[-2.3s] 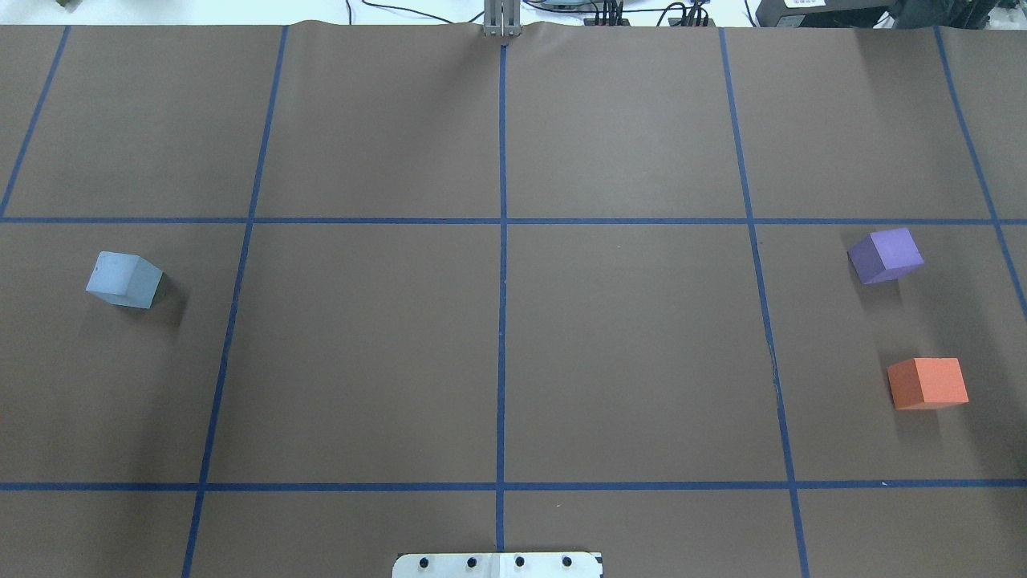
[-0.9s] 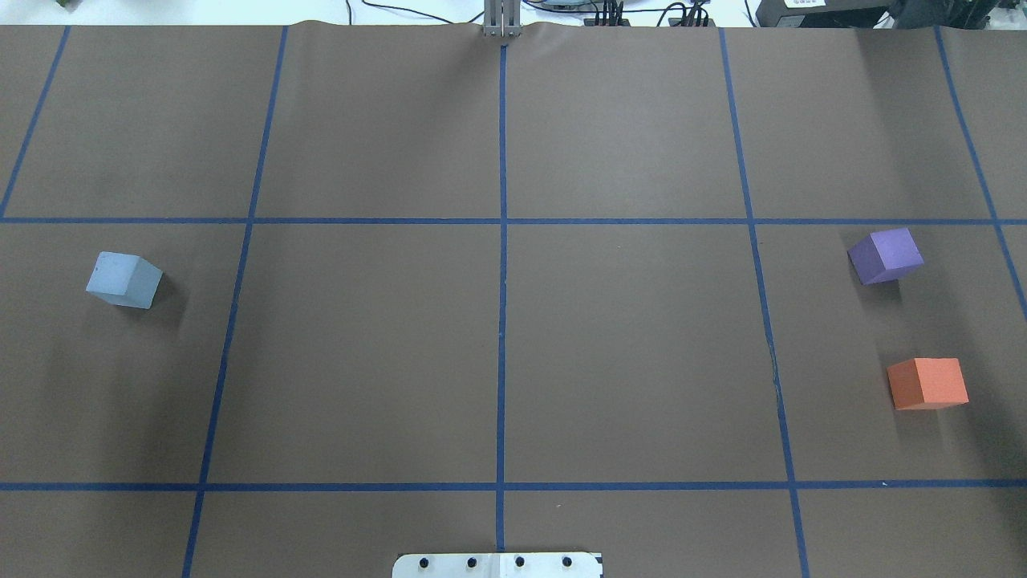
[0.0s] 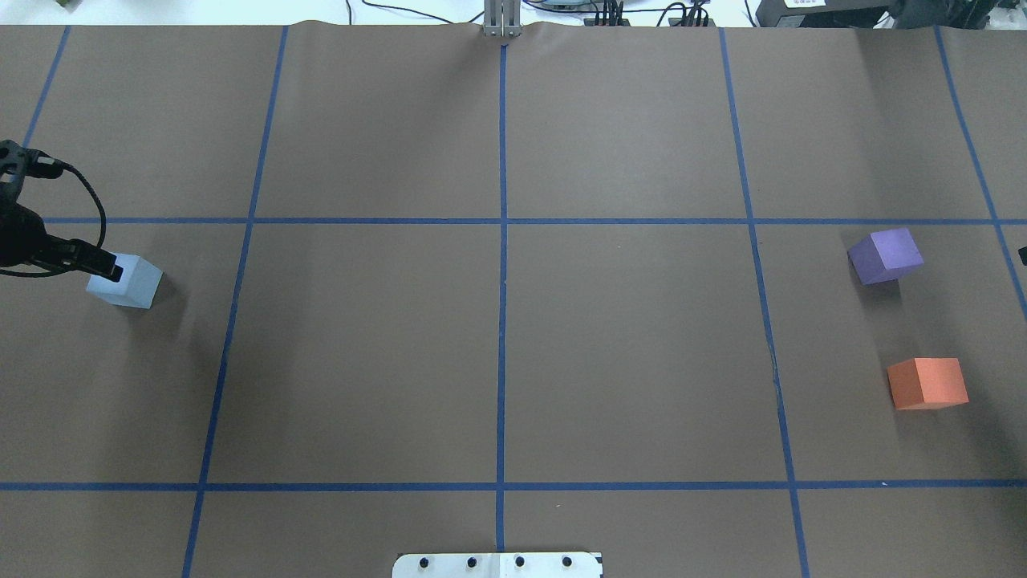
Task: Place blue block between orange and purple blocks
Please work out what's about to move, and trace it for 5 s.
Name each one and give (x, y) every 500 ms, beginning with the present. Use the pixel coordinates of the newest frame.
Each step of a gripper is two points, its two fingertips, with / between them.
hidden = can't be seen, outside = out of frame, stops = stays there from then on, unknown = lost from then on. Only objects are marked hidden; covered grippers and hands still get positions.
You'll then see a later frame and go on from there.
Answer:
light blue block: (124, 279) (124, 279) (127, 279) (176, 276) (313, 270) (421, 287) (487, 302) (509, 315) stops
robot's left gripper: (55, 264)/(111, 274) (87, 269)/(142, 277) (104, 268)/(146, 275) (153, 251)/(185, 256) (305, 262)/(337, 262) (435, 280)/(467, 277) (485, 303)/(518, 300) (479, 303)/(539, 299) (400, 252)/(462, 253) (159, 209)/(217, 228) outside
robot's right gripper: (1011, 261)/outside (1011, 262)/outside (1011, 262)/outside (1009, 262)/outside (986, 253)/outside (970, 246)/outside (968, 247)/(1025, 244) (957, 248)/(1014, 243) (882, 233)/(937, 225) (735, 236)/(793, 234) (607, 270)/(671, 267)

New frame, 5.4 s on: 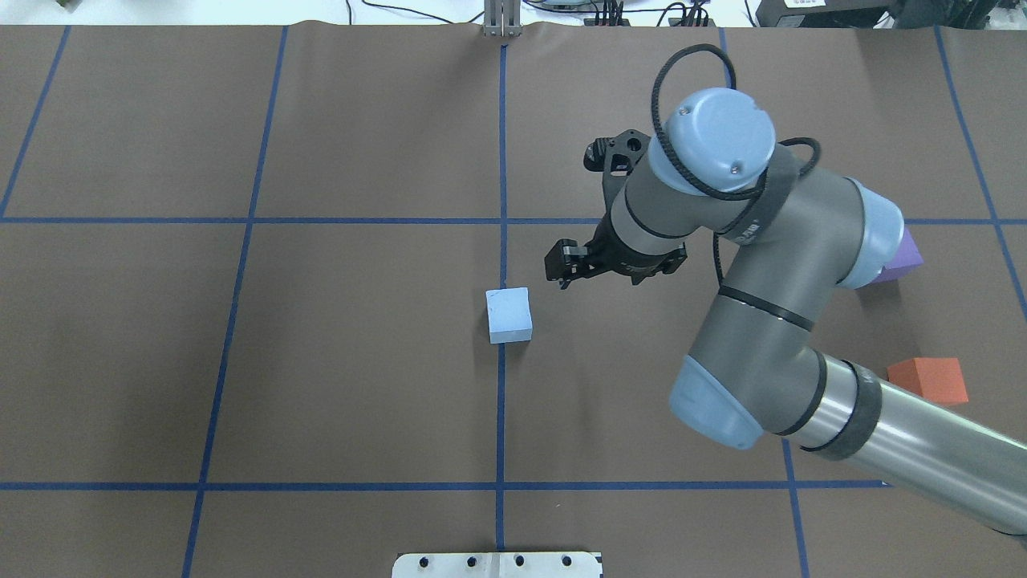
light blue block: (509, 315) (509, 315) (510, 315) (512, 315) (521, 307) (711, 236) (902, 263) (938, 289) (927, 301) (908, 310) (900, 313)
robot's right gripper: (531, 287)/(596, 283) (480, 307)/(543, 299) (476, 323)/(535, 315) (484, 324)/(523, 318) (532, 295)/(569, 291) (685, 232)/(722, 228) (862, 269)/(899, 267) (898, 302)/(933, 304) (870, 317)/(904, 318) (861, 319)/(915, 318) (921, 291)/(977, 284)

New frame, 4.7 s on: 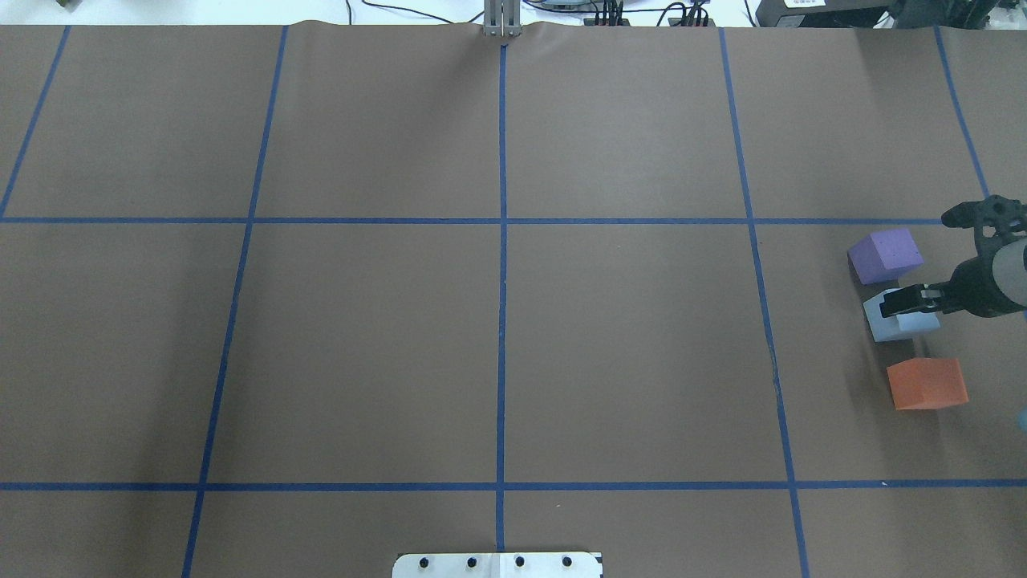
robot's right gripper: (873, 313)/(928, 310) (979, 274)/outside outside outside stops

